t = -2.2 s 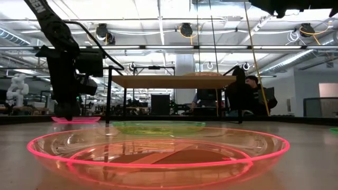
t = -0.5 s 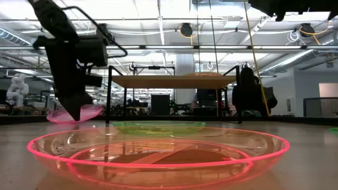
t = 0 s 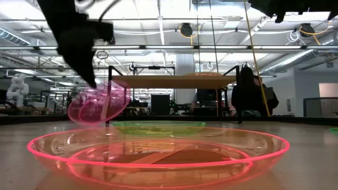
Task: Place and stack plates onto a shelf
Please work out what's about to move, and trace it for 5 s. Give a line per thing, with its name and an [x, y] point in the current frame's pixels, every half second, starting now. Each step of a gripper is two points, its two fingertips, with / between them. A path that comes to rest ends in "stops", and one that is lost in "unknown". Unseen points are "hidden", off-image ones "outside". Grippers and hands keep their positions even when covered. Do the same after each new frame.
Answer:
translucent pink plate: [99, 103] [146, 43] [179, 22] [191, 45] [196, 64] [202, 75] stops
robot's left gripper: [96, 87]/[96, 87] [146, 9]/[146, 9] [163, 21]/[163, 21] [180, 45]/[180, 45] [185, 65]/[185, 66] [186, 63]/[185, 65] [163, 17]/[164, 18] outside [131, 13]/[132, 11] [126, 17]/[126, 15] [126, 18]/[126, 16]
robot's right gripper: [248, 2]/[250, 6] [248, 2]/[250, 6] outside outside outside outside outside/[243, 4] [227, 23]/[225, 29] [218, 45]/[215, 50] [205, 65]/[202, 70] [198, 89]/[195, 95]

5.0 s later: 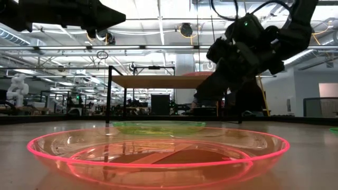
translucent green plate: [159, 128] [159, 128] [157, 128] [157, 128] [164, 109] [170, 91] [171, 60] [162, 49] [155, 64] [153, 72] [154, 73]
robot's right gripper: [198, 89]/[195, 95] [192, 106]/[190, 112] [190, 114]/[189, 120] [193, 119]/[192, 125] [193, 122]/[193, 122] [184, 96]/[184, 96] [182, 50]/[182, 50] [175, 36]/[175, 36] [169, 57]/[169, 57] [168, 63]/[168, 63] [166, 63]/[166, 63]

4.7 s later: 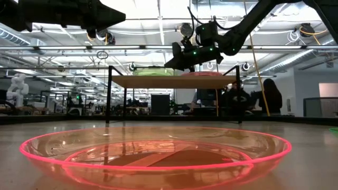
robot's left gripper: [126, 18]/[126, 16] [126, 18]/[126, 16] [126, 17]/[126, 16] [126, 18]/[126, 16] [134, 31]/[135, 30] [156, 52]/[157, 52] [160, 63]/[161, 62] [158, 73]/[159, 73] [156, 74]/[157, 74] [153, 74]/[154, 74] [127, 66]/[127, 65]
robot's right gripper: [168, 64]/[168, 64] [165, 63]/[165, 63] [171, 70]/[171, 70] [169, 49]/[169, 49] [186, 22]/[186, 22] outside outside outside outside stops

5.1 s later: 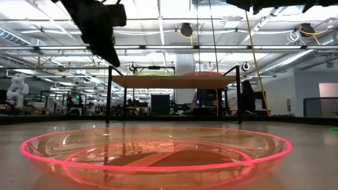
translucent pink plate: hidden hidden hidden hidden hidden hidden hidden [8, 103] [41, 88] [95, 64] [149, 40]
robot's left gripper: [119, 67]/[119, 66] [69, 71]/[67, 69] outside outside outside outside outside outside [60, 66]/[60, 66] [124, 42]/[124, 42] [128, 44]/[128, 44]

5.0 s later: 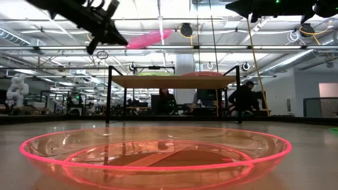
translucent pink plate: [149, 40] [156, 62] [155, 71] [155, 74] stops
robot's left gripper: [128, 44]/[128, 44] [140, 61]/[140, 61] [138, 67]/[138, 67] [138, 68]/[139, 67] [149, 40]/[149, 38] [157, 9]/[157, 9] [156, 15]/[156, 15] [153, 17]/[153, 17] stops
robot's right gripper: [227, 7]/[227, 7] [227, 7]/[227, 7] [227, 7]/[227, 7] [227, 7]/[227, 7] [227, 9]/[227, 9] [226, 14]/[226, 14] [236, 30]/[236, 30] [270, 76]/[270, 76] [302, 81]/[296, 85] outside/[325, 114] outside

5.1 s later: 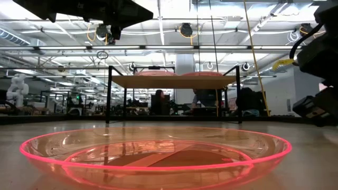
translucent green plate: hidden hidden hidden hidden [272, 91] [205, 53] [175, 38] [156, 56] [156, 64] [155, 71] [155, 73]
robot's left gripper: [153, 15]/[153, 15] [153, 15]/[153, 14] [153, 15]/[153, 14] [153, 15]/[153, 14] [153, 15]/[153, 14] [152, 9]/[152, 8] outside outside [142, 3]/[143, 3] [142, 5]/[143, 4] [142, 11]/[143, 10]
robot's right gripper: outside outside outside outside [278, 87]/[278, 87] [212, 44]/[212, 44] [189, 30]/[189, 30] [170, 48]/[170, 48] [171, 60]/[171, 60] [171, 60]/[171, 61] [172, 54]/[173, 55]

